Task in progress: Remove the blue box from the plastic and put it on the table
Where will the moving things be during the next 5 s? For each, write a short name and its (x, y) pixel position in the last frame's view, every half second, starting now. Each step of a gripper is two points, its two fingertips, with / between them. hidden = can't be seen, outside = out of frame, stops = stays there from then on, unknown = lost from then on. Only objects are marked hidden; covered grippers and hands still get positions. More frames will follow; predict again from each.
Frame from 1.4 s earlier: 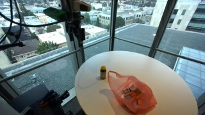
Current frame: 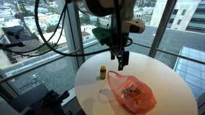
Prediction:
gripper: (120, 70)/(113, 60) (121, 71)/(114, 61) (127, 82)/(120, 71) (129, 95)/(122, 82) (131, 101)/(124, 88) (133, 102)/(126, 89) (134, 102)/(126, 90) (136, 99)/(128, 87) (138, 93)/(130, 82) (137, 96)/(129, 85) (134, 101)/(126, 89)

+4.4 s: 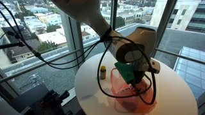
blue and white box: (134, 93) (133, 95) (131, 96) (130, 97) (130, 98) (130, 98) (129, 98) (128, 95) (126, 91) (121, 86) (113, 82)
gripper: (137, 95)/(129, 83) (134, 101)/(127, 88) (132, 104)/(125, 91) (130, 106)/(124, 93) (129, 108)/(124, 94) (129, 107)/(124, 94) (130, 105)/(124, 93) (129, 104)/(125, 97) (127, 97)/(125, 91) (122, 90)/(119, 84) (114, 85)/(111, 80)

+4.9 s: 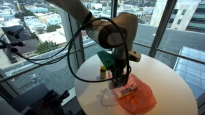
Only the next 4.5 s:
blue and white box: (116, 83) (107, 80) (105, 78) (101, 77) (102, 78) (105, 81) (106, 83) stops
gripper: (116, 86)/(114, 81) (107, 81)/(104, 77) (106, 81)/(103, 77) (101, 79)/(98, 76) (103, 79)/(100, 76) (106, 82)/(103, 79) (108, 84)/(103, 80) (109, 82)/(102, 75) (107, 76)/(99, 69) (107, 73)/(98, 66)

